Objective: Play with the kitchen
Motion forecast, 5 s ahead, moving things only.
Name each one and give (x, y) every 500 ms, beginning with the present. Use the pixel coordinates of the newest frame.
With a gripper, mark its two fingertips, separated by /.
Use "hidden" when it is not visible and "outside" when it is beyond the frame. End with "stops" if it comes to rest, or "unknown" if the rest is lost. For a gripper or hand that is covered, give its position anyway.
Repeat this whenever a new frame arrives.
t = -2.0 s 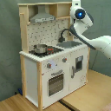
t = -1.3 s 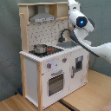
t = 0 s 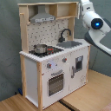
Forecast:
gripper: (83, 5)/(84, 16) (89, 4)/(89, 15) (94, 4)/(94, 15) (98, 4)/(98, 16) (103, 4)/(102, 16) (107, 5)/(105, 16) (106, 5)/(104, 16) (105, 4)/(102, 14) (101, 3)/(100, 14) (95, 4)/(94, 14) (88, 3)/(88, 13)

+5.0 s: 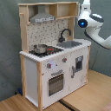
white toy microwave door: (78, 11) (76, 11) (72, 11) (70, 11) (69, 10) (68, 10) (68, 10) stops
gripper: (88, 3)/(88, 13) (81, 4)/(81, 13) (73, 6)/(74, 15) (69, 4)/(70, 14) (65, 4)/(66, 13) (62, 3)/(64, 12) outside/(67, 9) outside/(69, 8) (67, 1)/(70, 10) (64, 9)/(69, 17) (59, 18)/(65, 24)

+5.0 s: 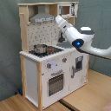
gripper: (59, 18)/(65, 24) (59, 22)/(66, 27) (59, 30)/(66, 34) (60, 40)/(67, 42) (60, 51)/(68, 51) (60, 62)/(68, 60) (60, 66)/(67, 63) (57, 66)/(64, 63) (54, 67)/(60, 64) (49, 68)/(56, 64) (45, 68)/(52, 65)

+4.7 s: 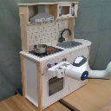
gripper: (48, 68)/(54, 64) (44, 68)/(51, 65) (47, 66)/(47, 66) (48, 66)/(48, 66) (48, 66)/(48, 66) (48, 66)/(48, 66) (48, 66)/(48, 66) (48, 66)/(48, 66) (48, 66)/(48, 66) (47, 64)/(49, 68) (48, 63)/(51, 70)

